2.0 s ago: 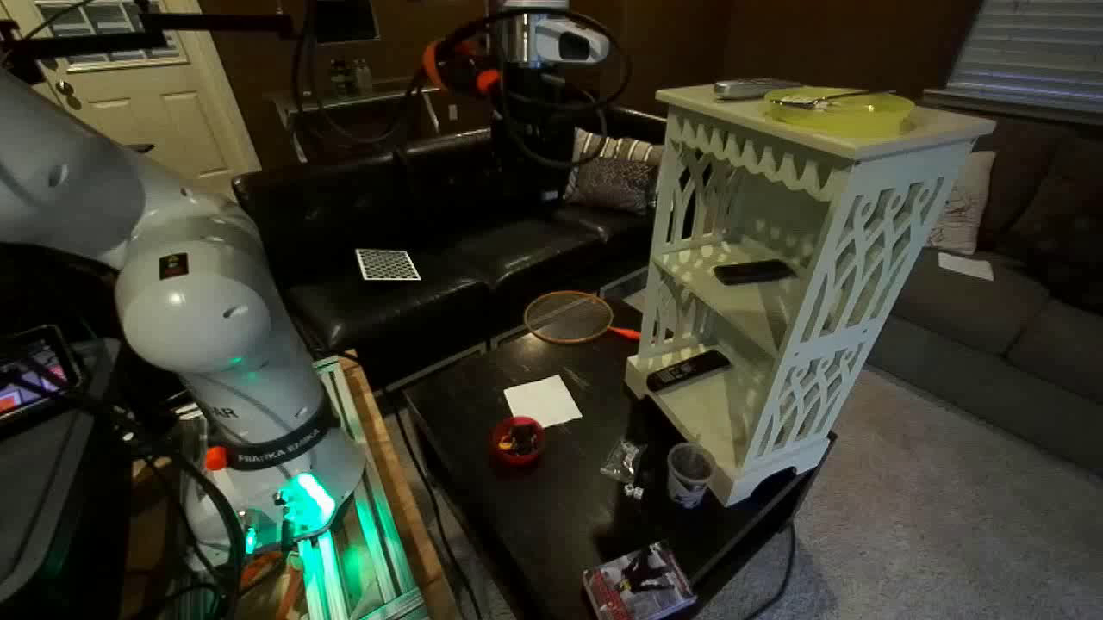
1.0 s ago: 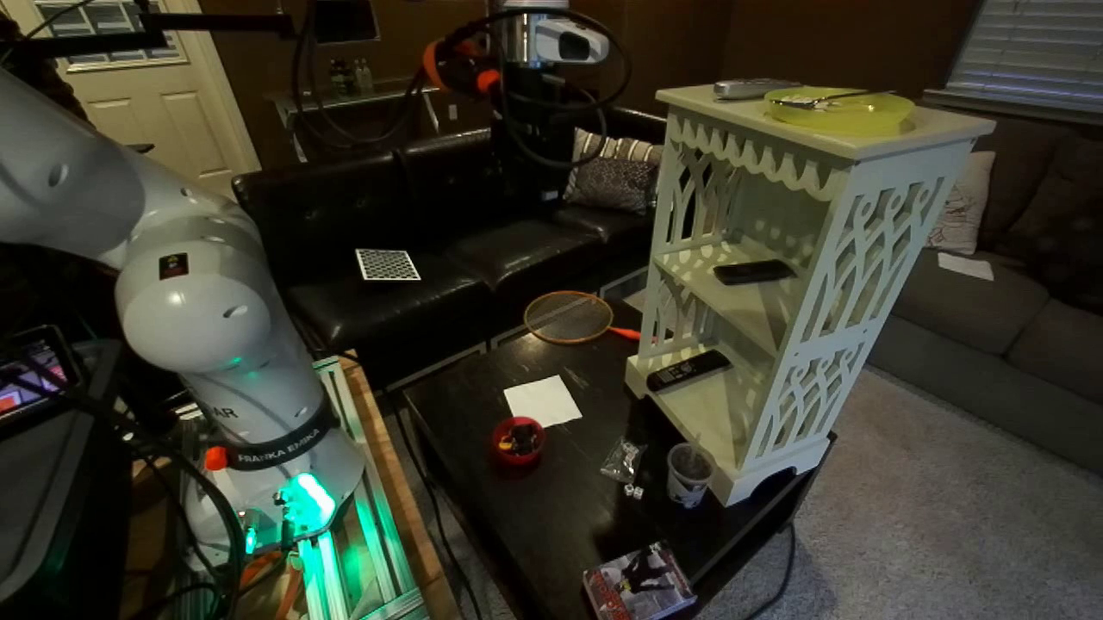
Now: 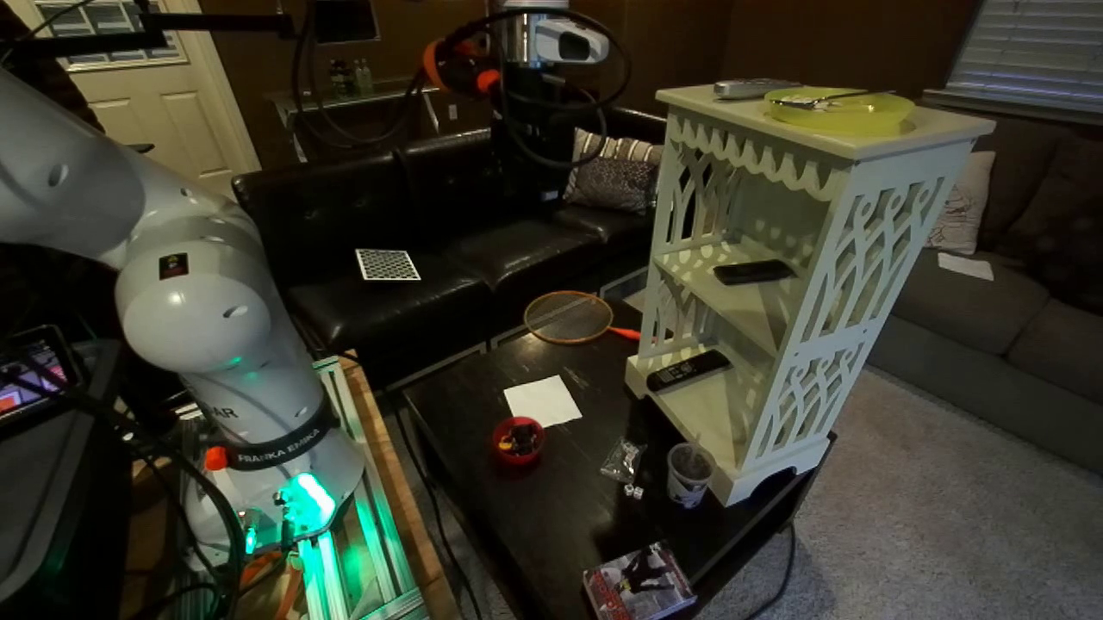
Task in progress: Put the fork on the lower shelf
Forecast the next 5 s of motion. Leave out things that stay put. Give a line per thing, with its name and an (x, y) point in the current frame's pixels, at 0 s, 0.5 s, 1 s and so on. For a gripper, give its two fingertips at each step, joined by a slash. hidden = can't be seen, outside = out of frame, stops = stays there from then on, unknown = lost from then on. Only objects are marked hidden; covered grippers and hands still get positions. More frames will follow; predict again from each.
gripper: (549, 215)/(517, 195) (549, 215)/(517, 195) (549, 215)/(517, 195) (598, 182)/(563, 170) (705, 64)/(664, 70) (753, 13)/(706, 23) (760, 19)/(716, 27) (808, 15)/(760, 23) (847, 8)/(795, 18) (843, 39)/(796, 44) (849, 79)/(812, 77)

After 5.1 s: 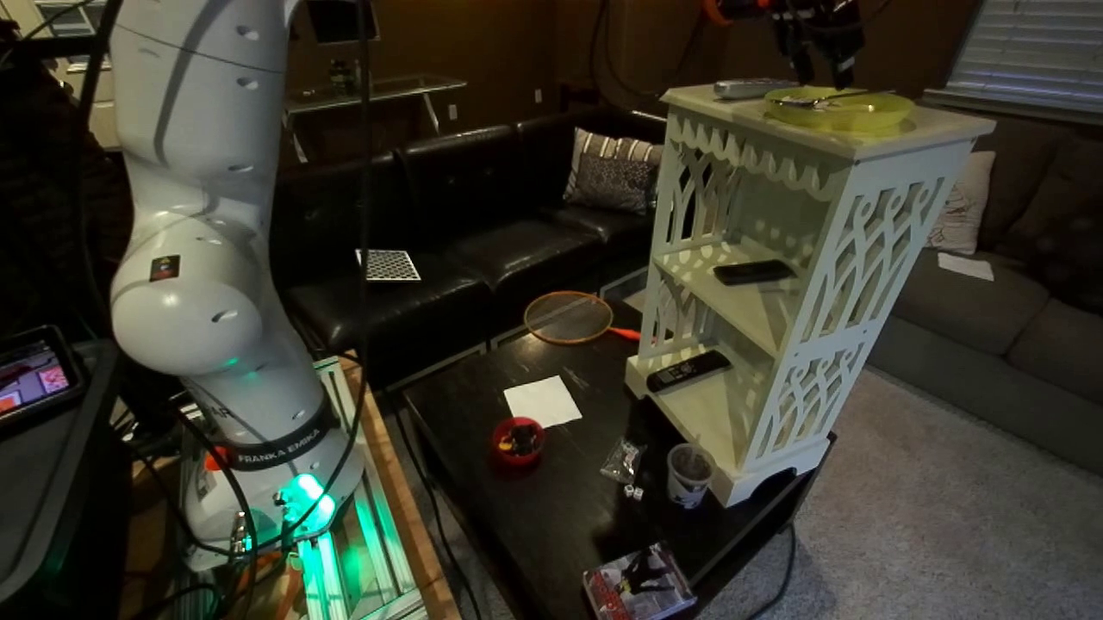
silver fork: (829, 98) (829, 98) (829, 98) (829, 98) (829, 78) (809, 17) (697, 42) (593, 104) (598, 183) (652, 212) (668, 209)
gripper: (851, 81)/(815, 79) (854, 90)/(825, 86) (851, 95)/(826, 91) (842, 98)/(832, 96) (844, 85)/(840, 85) (829, 1)/(825, 1) (711, 9)/(706, 8) (584, 115)/(579, 113) (611, 198)/(607, 196) (659, 220)/(657, 217) (672, 204)/(670, 201)

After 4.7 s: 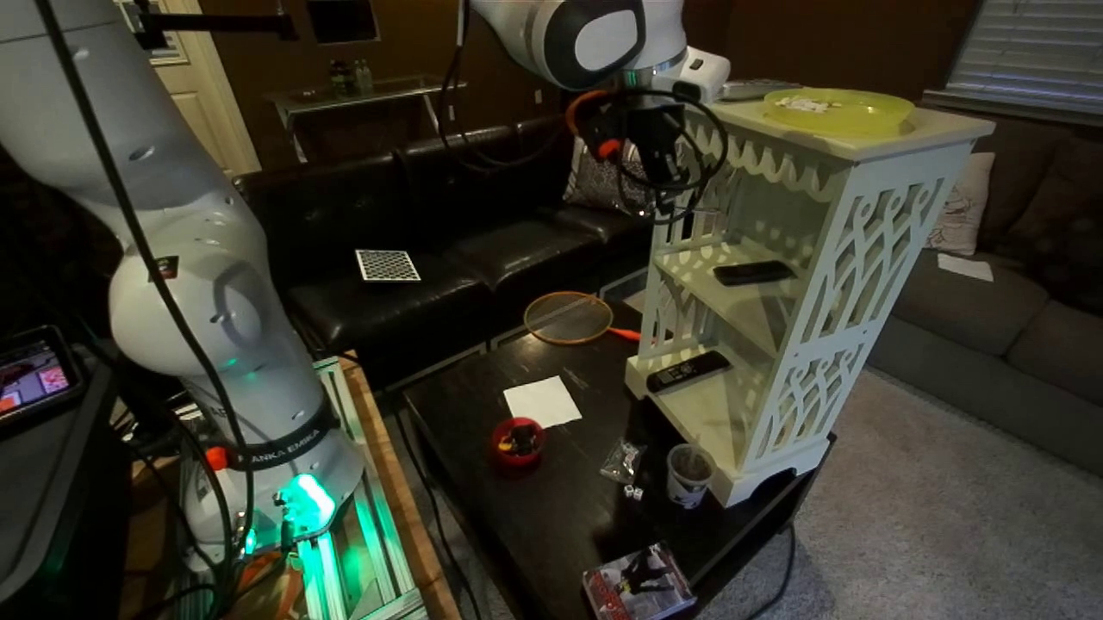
silver fork: (667, 210) (669, 211) (677, 250) (689, 280) (688, 279) (709, 274) (726, 274) (737, 279) (742, 284) stops
gripper: (671, 209)/(669, 207) (676, 210)/(674, 207) (686, 249)/(685, 246) (693, 283)/(693, 279) (689, 279)/(689, 275) (718, 271)/(718, 268) (727, 273)/(727, 270) (742, 281)/(742, 277) (749, 287)/(749, 283) (750, 292)/(750, 279) (760, 296)/(758, 264)

